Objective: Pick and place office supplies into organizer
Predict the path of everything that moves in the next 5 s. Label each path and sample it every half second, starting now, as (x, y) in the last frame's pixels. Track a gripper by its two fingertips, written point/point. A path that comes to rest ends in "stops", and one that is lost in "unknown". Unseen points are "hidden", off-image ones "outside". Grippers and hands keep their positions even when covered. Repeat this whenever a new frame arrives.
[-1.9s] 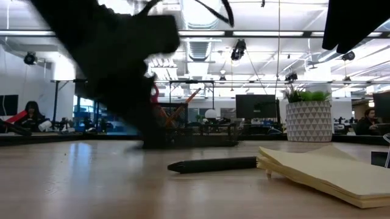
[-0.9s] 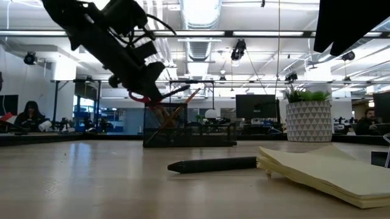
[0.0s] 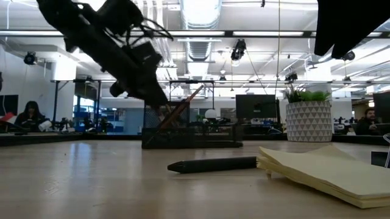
black pen: (169, 117) (167, 119) (166, 119) hidden hidden hidden (164, 118) (161, 117) (162, 117) (167, 119) (167, 119)
black pen: (218, 164) (218, 164) (218, 164) (218, 164) (220, 164) (207, 125) (176, 77) (164, 94) (163, 99) hidden hidden
red-handled scissors: (155, 107) (154, 104) (154, 104) hidden hidden hidden (151, 105) stops
short orange pencil: (172, 117) (169, 116) (168, 116) hidden hidden hidden (166, 115) (164, 113) stops
yellow sticky note pad: (329, 175) (329, 175) (329, 175) (329, 175) (336, 177) (344, 180) stops
robot's left gripper: (161, 102)/(166, 101) (164, 27)/(162, 17) (204, 96)/(208, 92) (206, 129)/(217, 126) (203, 181)/(210, 188) (183, 145)/(183, 145) (154, 77)/(154, 77) (156, 96)/(156, 96) (156, 99)/(161, 100) (166, 92)/(171, 92) (146, 52)/(149, 46)
robot's right gripper: (319, 56)/(334, 59) (323, 57)/(337, 60) (334, 58)/(349, 61) (364, 49)/(380, 53) (376, 45)/outside (375, 45)/outside (372, 46)/(389, 51) (356, 54)/(374, 57) (352, 55)/(369, 58) (309, 42)/(327, 48) (209, 66)/(219, 71)

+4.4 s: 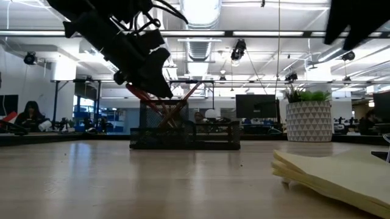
robot's left gripper: (166, 96)/(171, 96) (149, 61)/(153, 55) (139, 44)/(141, 37) (139, 59)/(143, 54) (138, 67)/(142, 62) (143, 69)/(147, 65) (138, 83)/(142, 79) (146, 117)/(147, 117) (151, 121)/(151, 120) (153, 129)/(151, 129) (157, 139)/(156, 139)
robot's right gripper: (327, 46)/(343, 51) (222, 57)/(234, 62) (206, 108)/(212, 108) (198, 129)/(200, 129) (191, 127)/(193, 129) (191, 109)/(194, 112) (196, 113)/(200, 115) (194, 99)/(200, 103) (194, 98)/(200, 102) (192, 98)/(197, 101) (181, 91)/(186, 95)

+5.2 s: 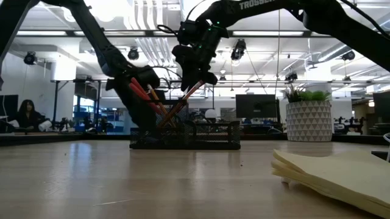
black pen: hidden hidden hidden hidden hidden hidden (152, 77) (151, 72) (150, 67) (150, 72) (150, 92)
robot's left gripper: (159, 139)/(158, 139) (156, 143)/(155, 143) (161, 143)/(160, 144) (160, 149)/(160, 150) (154, 137)/(154, 138) (139, 107)/(139, 107) (134, 71)/(133, 71) (144, 56)/(143, 57) (141, 38)/(140, 39) (143, 56)/(142, 57) (144, 72)/(142, 73)
robot's right gripper: (182, 91)/(187, 95) (189, 86)/(194, 90) (192, 84)/(196, 88) (192, 85)/(196, 88) (192, 85)/(196, 88) (191, 84)/(196, 87) (206, 50)/(210, 50) (231, 25)/(236, 25) (246, 33)/(252, 34) (248, 42)/(254, 43) (248, 42)/(254, 43)

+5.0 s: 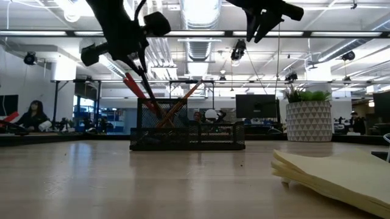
black pen: (165, 118) (170, 118) (175, 119) (177, 119) (177, 119) (177, 119) (178, 119) (188, 120) (194, 120) stops
black pen: (150, 92) (156, 98) (163, 104) (167, 107) (167, 107) (167, 107) (168, 106) (166, 100) (165, 96) (171, 90) (170, 85)
black mesh desk organizer: (182, 129) (187, 129) (192, 128) (194, 128) (194, 128) (194, 128) (195, 128) (208, 128) (215, 128) stops
red-handled scissors: (146, 102) (151, 102) (156, 102) (158, 102) (158, 102) (158, 102) (158, 102) (167, 100) (173, 99) stops
long orange pencil: (172, 111) (176, 111) (181, 111) (183, 111) (183, 111) (183, 111) (184, 111) (193, 111) (199, 111) stops
short orange pencil: (161, 111) (165, 111) (169, 111) (172, 111) (172, 111) (172, 111) (173, 110) (181, 110) (186, 110) stops
robot's left gripper: (144, 72)/(142, 73) (146, 81)/(144, 82) (156, 74)/(148, 79) (153, 40)/(144, 49) (127, 34)/(129, 35) (131, 68)/(131, 68) (138, 75)/(138, 75) (143, 76)/(143, 76) (137, 86)/(138, 86) (153, 76)/(153, 76) (159, 67)/(159, 67)
robot's right gripper: (248, 42)/(254, 43) (248, 42)/(254, 43) (248, 42)/(254, 43) (249, 42)/(254, 43) (246, 54)/(251, 55) (241, 59)/(246, 59) (241, 53)/(246, 53) (242, 55)/(246, 55) stops

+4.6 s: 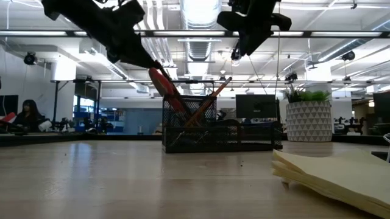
black pen: (173, 88) (170, 84) (167, 79) (169, 83) (140, 116) (85, 150) (85, 150) (86, 150) (87, 150) (91, 150) (102, 89)
robot's left gripper: (156, 68)/(156, 68) (160, 73)/(160, 73) (148, 67)/(148, 67) (155, 77)/(155, 77) (160, 75)/(160, 75) (112, 93)/(112, 93) (81, 121)/(68, 118) (83, 143)/(67, 142) (79, 157)/(70, 159) (69, 171)/(69, 172) (92, 95)/(91, 95)
robot's right gripper: (242, 56)/(247, 56) (243, 57)/(247, 57) (244, 58)/(248, 58) (245, 60)/(248, 60) (246, 63)/(250, 62) (248, 67)/(252, 66) stops

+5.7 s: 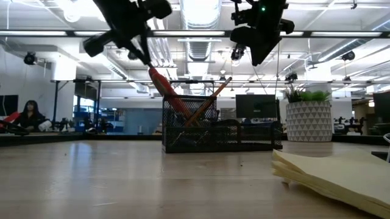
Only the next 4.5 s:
black pen: (146, 61) (171, 49) (177, 77) (181, 91) (187, 94) (190, 99) (190, 103) stops
black mesh desk organizer: (215, 128) (215, 128) (215, 128) (216, 128) (221, 127) (223, 128) stops
red-handled scissors: (173, 99) (173, 99) (173, 99) (174, 99) (179, 100) stops
long orange pencil: (199, 111) (199, 111) (199, 111) (203, 107) (211, 104) (213, 105) stops
robot's left gripper: (147, 62)/(147, 62) (170, 47)/(169, 48) (175, 68)/(173, 69) (178, 88)/(177, 89) (190, 82)/(187, 85) (192, 79)/(182, 86) (192, 33)/(186, 42) (160, 48)/(160, 48) (170, 68)/(170, 68) (178, 78)/(178, 78)
robot's right gripper: (254, 66)/(257, 65) (255, 67)/(258, 66) (255, 68)/(258, 66) (255, 67)/(258, 66) (256, 68)/(259, 67) (256, 68)/(259, 67) (256, 68)/(259, 67) (255, 68)/(259, 67) (261, 75)/(264, 73) (261, 77)/(265, 76)

